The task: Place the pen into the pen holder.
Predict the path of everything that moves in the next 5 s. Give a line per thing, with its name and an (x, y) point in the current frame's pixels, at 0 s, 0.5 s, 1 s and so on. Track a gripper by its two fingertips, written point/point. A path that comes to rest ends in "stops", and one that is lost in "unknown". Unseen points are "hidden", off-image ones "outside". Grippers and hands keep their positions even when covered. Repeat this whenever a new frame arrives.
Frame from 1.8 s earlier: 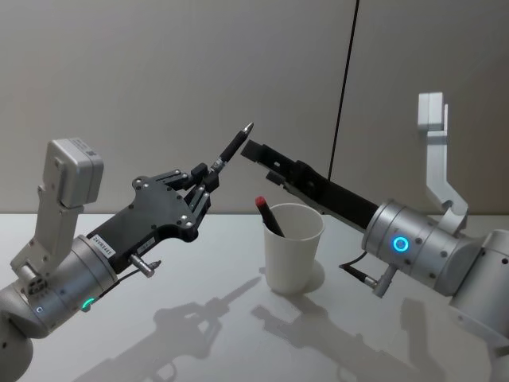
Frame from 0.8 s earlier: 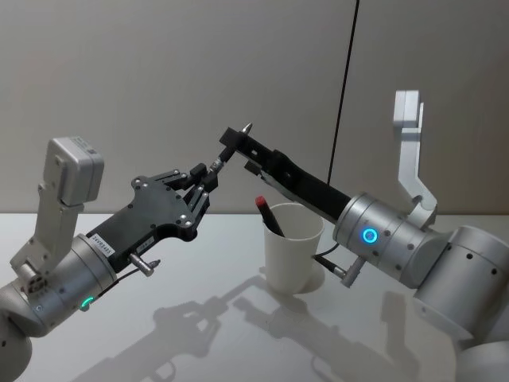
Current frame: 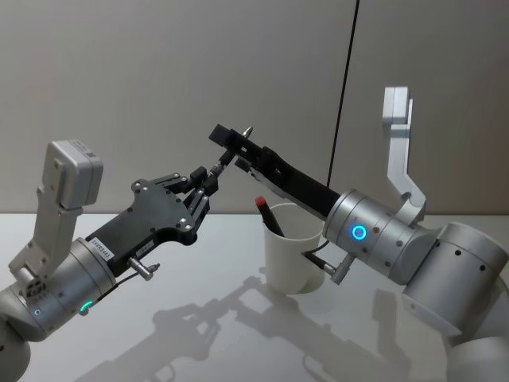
black and silver pen: (215, 173) (213, 173) (213, 172) (214, 172) (214, 173) (215, 172) (216, 172) (216, 173) (216, 173) (216, 174) (227, 166)
robot's left gripper: (204, 170)/(212, 176) (203, 171)/(211, 177) (202, 171)/(210, 177) (203, 171)/(211, 177) (204, 170)/(212, 176) (204, 170)/(212, 176) (204, 170)/(212, 176) (204, 170)/(212, 176) (204, 170)/(212, 176) (199, 163)/(221, 180) (189, 156)/(232, 188)
robot's right gripper: (217, 130)/(243, 154) (214, 131)/(240, 155) (210, 130)/(237, 154) (212, 129)/(238, 153) (214, 129)/(241, 153) (217, 132)/(237, 150) (225, 138)/(233, 146) (228, 141)/(232, 144) (228, 141)/(232, 144) (228, 141)/(232, 145) (233, 136)/(237, 140)

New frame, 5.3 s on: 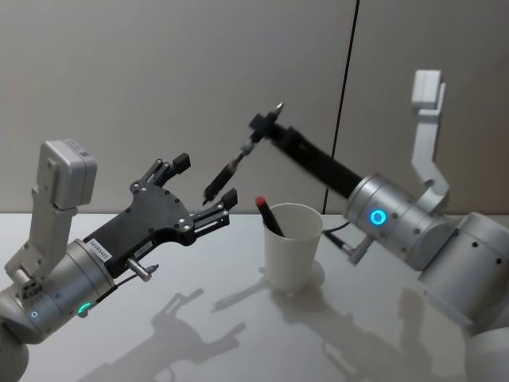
black and silver pen: (243, 154) (308, 123) (344, 127) (332, 148) (318, 167) (304, 186) (290, 216) (285, 228) stops
robot's left gripper: (187, 155)/(233, 190) (187, 155)/(233, 190) (187, 155)/(233, 190) (187, 155)/(233, 190) (187, 155)/(233, 190) (187, 155)/(233, 190) (187, 155)/(233, 190) (187, 155)/(233, 190) (187, 155)/(233, 190) (186, 156)/(232, 191) (165, 181)/(214, 212)
robot's right gripper: (262, 116)/(266, 119) (326, 88)/(331, 92) (358, 94)/(362, 96) (344, 115)/(349, 116) (319, 135)/(325, 135) (306, 150)/(312, 149) (296, 155)/(311, 153) (285, 159)/(318, 152) (298, 150)/(339, 143) (324, 140)/(365, 133) (321, 177)/(365, 167)

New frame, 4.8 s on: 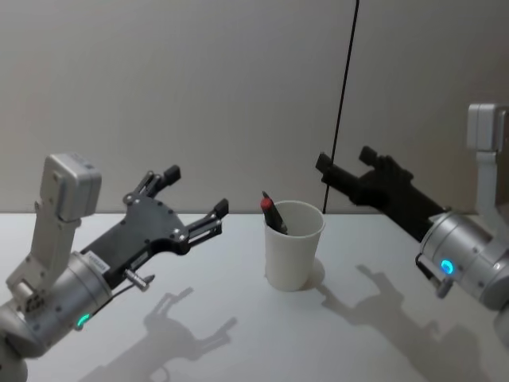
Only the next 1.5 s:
robot's left gripper: (176, 169)/(223, 202) (147, 199)/(198, 228) (118, 225)/(171, 251) (114, 227)/(168, 253)
robot's right gripper: (322, 159)/(365, 150) (320, 205)/(367, 193) (320, 247)/(370, 232) (320, 261)/(371, 245)

